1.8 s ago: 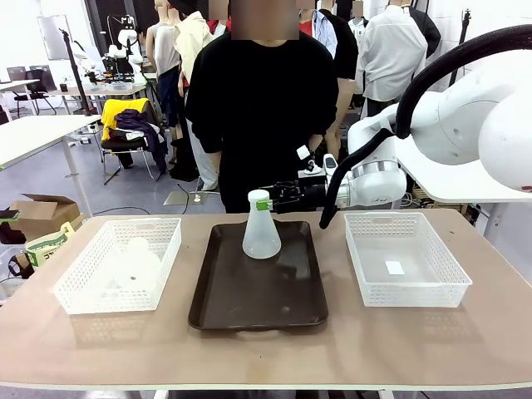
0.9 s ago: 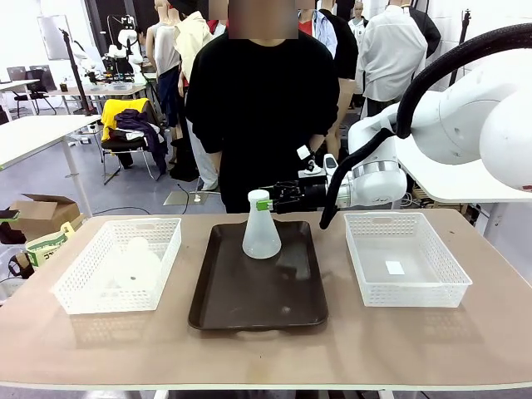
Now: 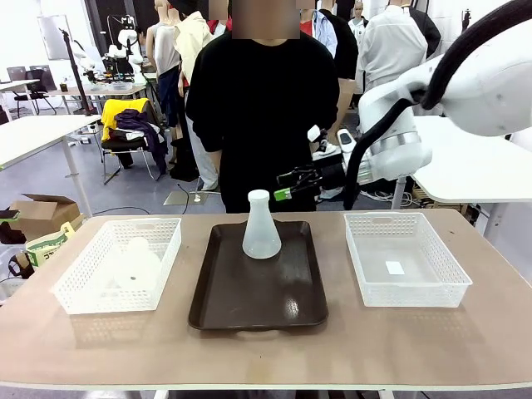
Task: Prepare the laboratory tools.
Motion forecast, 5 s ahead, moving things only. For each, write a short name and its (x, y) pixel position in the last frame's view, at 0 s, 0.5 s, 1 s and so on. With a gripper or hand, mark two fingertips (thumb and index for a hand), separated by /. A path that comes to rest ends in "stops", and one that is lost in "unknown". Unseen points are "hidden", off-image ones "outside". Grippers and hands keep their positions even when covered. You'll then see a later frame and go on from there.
human hand on the left: outside outside outside outside outside (190, 211)/(177, 211) (179, 205)/(162, 211) (167, 200)/(148, 212) (160, 197)/(138, 212) stops
robot's left gripper: outside/(16, 216) outside/(15, 216) outside/(15, 216) outside/(15, 216) outside/(15, 216) outside/(15, 216) outside/(15, 216) outside/(15, 216) outside/(16, 216) (51, 162)/(47, 199) (94, 191)/(71, 222)
robot's right gripper: (279, 181)/(276, 194) (327, 161)/(315, 178) (376, 148)/(356, 167) stops

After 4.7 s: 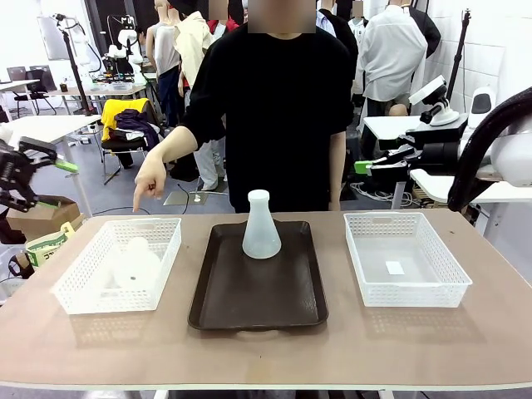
translucent plastic conical flask: (137, 265) (137, 265) (137, 266) (136, 266) (131, 267) (111, 271) (101, 273) stops
human hand on the left: (157, 198)/(135, 212) (160, 195)/(139, 210) (163, 192)/(143, 208) (166, 190)/(147, 205) (168, 190)/(149, 207) (168, 191)/(148, 208) (169, 192)/(149, 210) (170, 193)/(150, 211) (171, 192)/(152, 208) (213, 192)/(203, 201) (238, 209)/(230, 217)
robot's left gripper: (74, 171)/(58, 204) (103, 194)/(79, 223) (124, 228)/(93, 246) (130, 236)/(98, 252) (132, 237)/(99, 253) (145, 234)/(111, 247) (137, 245)/(102, 253) (139, 249)/(104, 255) (141, 256)/(107, 258) (140, 257)/(107, 258) (146, 249)/(114, 249)

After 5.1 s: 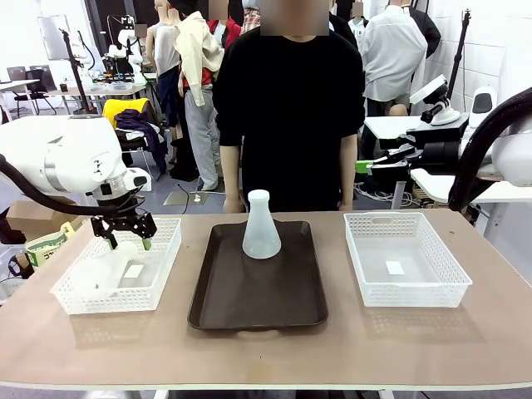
robot's left gripper: (147, 249)/(115, 248) (142, 253)/(113, 249) (139, 254)/(111, 250) (143, 253)/(117, 250) (139, 259)/(122, 257) (138, 259)/(126, 258) (140, 257)/(128, 256) stops

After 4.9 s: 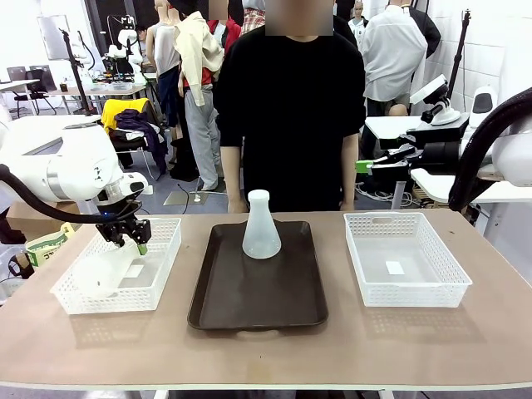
translucent plastic conical flask: (104, 271) (104, 271) (104, 271) (104, 271) (106, 270) (122, 263) (129, 240) (129, 224) (125, 229) (132, 227) (139, 227)
human hand on the right: (341, 212)/(346, 220) (340, 212)/(345, 220) (339, 212)/(344, 220) (339, 212)/(344, 220) (339, 212)/(344, 220) (337, 210)/(343, 219) (314, 185)/(319, 193) (305, 171)/(306, 181) (291, 193)/(287, 215) (286, 196)/(282, 222) (293, 193)/(289, 218)
robot's left gripper: (143, 254)/(126, 253) (143, 254)/(126, 253) (143, 254)/(126, 253) (143, 254)/(126, 253) (144, 254)/(127, 253) (159, 239)/(141, 239) (163, 213)/(145, 214) (166, 197)/(148, 197) (166, 203)/(149, 202) (172, 200)/(154, 200) (180, 200)/(163, 199)

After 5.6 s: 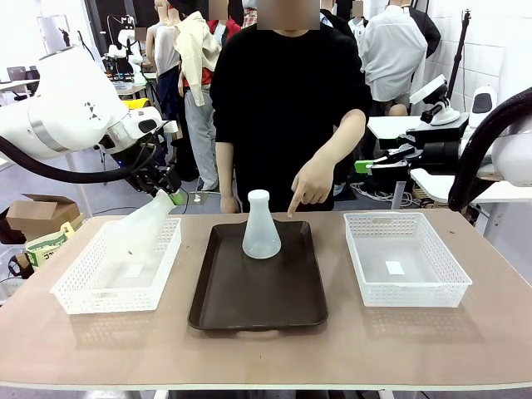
translucent plastic conical flask: (137, 228) (139, 228) (157, 221) (204, 218) (202, 221) (214, 235) (229, 244) (241, 251) (240, 254) (238, 261) (238, 261)
human hand on the left: (239, 210)/(231, 217) (241, 210)/(234, 217) (241, 210)/(234, 217) (240, 210)/(233, 217) (240, 210)/(231, 218) (238, 210)/(230, 218) (237, 211)/(229, 219) (235, 212)/(227, 220) (230, 215)/(223, 224) (224, 219)/(217, 229) (222, 220)/(215, 231)
human hand on the right: (293, 191)/(289, 216) (293, 191)/(290, 217) (299, 189)/(296, 216) (301, 188)/(298, 215) (304, 185)/(300, 212) (304, 181)/(300, 206) (319, 195)/(320, 212) (333, 210)/(339, 218) (329, 214)/(334, 222) (326, 217)/(330, 226) (324, 217)/(329, 227)
robot's left gripper: (179, 201)/(162, 200) (180, 201)/(163, 201) (208, 198)/(194, 191) (247, 192)/(242, 181) (235, 189)/(234, 180) (242, 202)/(245, 192) (249, 238)/(258, 223) (252, 221)/(260, 206) (249, 225)/(256, 211) (242, 230)/(253, 211) (235, 231)/(247, 213)

